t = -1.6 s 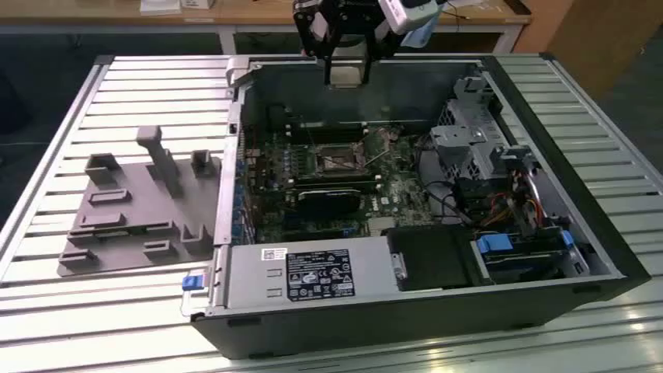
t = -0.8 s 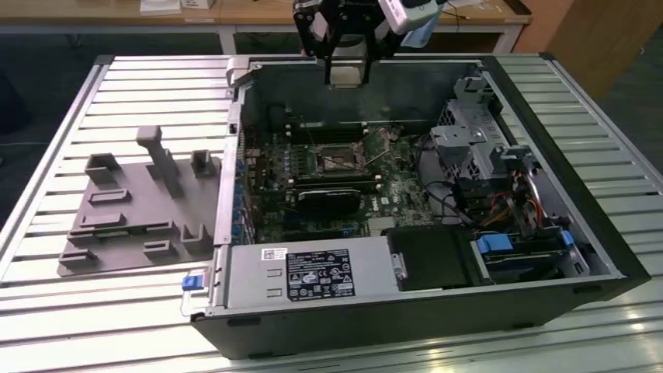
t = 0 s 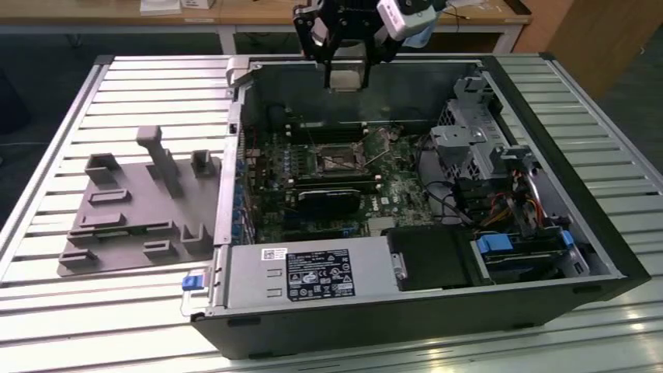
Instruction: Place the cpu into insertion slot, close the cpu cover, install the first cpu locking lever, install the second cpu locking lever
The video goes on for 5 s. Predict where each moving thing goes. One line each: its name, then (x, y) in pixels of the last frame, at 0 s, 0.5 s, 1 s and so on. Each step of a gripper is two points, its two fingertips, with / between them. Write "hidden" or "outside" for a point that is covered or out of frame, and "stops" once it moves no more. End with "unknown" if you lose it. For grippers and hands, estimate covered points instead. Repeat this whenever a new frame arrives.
silver square CPU: (345, 81) (345, 83) (346, 85) (346, 88) (346, 90) (346, 93) (346, 96) (346, 98) (346, 101) stops
gripper: (361, 92)/(330, 92) (361, 95)/(330, 94) (361, 98)/(331, 96) (362, 100)/(331, 97) (362, 102)/(332, 98) (362, 105)/(332, 100) (362, 108)/(332, 103) (362, 111)/(333, 105) (362, 114)/(334, 106) (362, 117)/(335, 108) (362, 120)/(335, 109)

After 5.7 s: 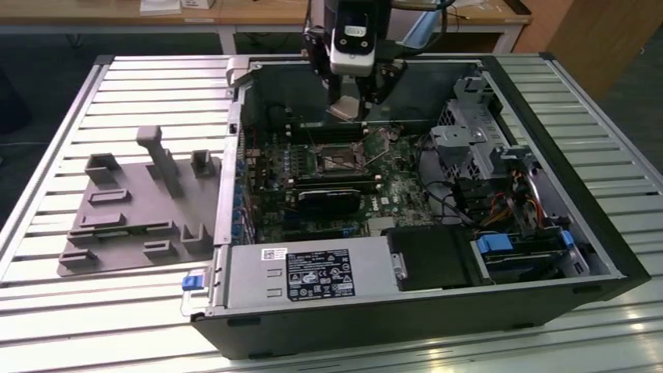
silver square CPU: (346, 109) (346, 111) (345, 113) (344, 116) (344, 118) (344, 120) (344, 122) (344, 124) (344, 126) stops
gripper: (361, 123)/(337, 111) (361, 126)/(338, 112) (360, 128)/(339, 113) (359, 131)/(340, 115) (358, 134)/(341, 117) (357, 136)/(342, 118) (356, 139)/(343, 120) (355, 141)/(345, 122) (354, 143)/(346, 124) stops

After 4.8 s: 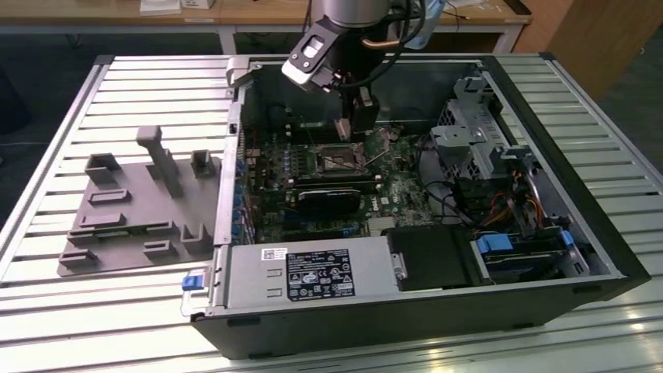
silver square CPU: (347, 128) (347, 132) (347, 134) (347, 135) (347, 136) (347, 137) (347, 138) (347, 139) stops
gripper: (356, 145)/(349, 126) (357, 149)/(350, 129) (356, 151)/(349, 132) (356, 151)/(349, 132) (355, 153)/(349, 133) (354, 155)/(350, 135) (353, 155)/(349, 135) (352, 155)/(348, 136) stops

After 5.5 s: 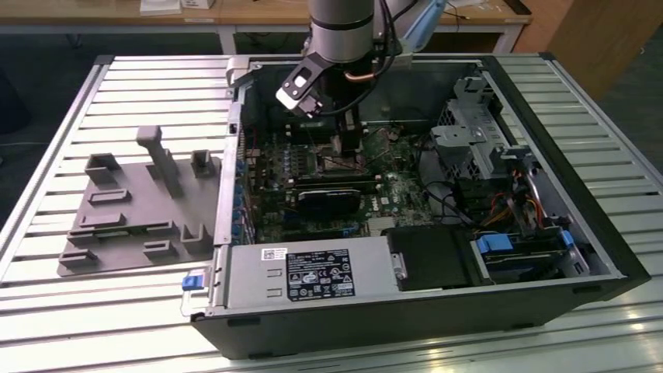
silver square CPU: (343, 144) (342, 146) (341, 149) (340, 151) (340, 152) (339, 152) stops
gripper: (348, 160)/(345, 141) (346, 162)/(343, 143) (345, 165)/(342, 146) (344, 166)/(341, 148) (344, 167)/(341, 149) (344, 167)/(340, 149) (343, 168)/(339, 150) (341, 168)/(338, 151) stops

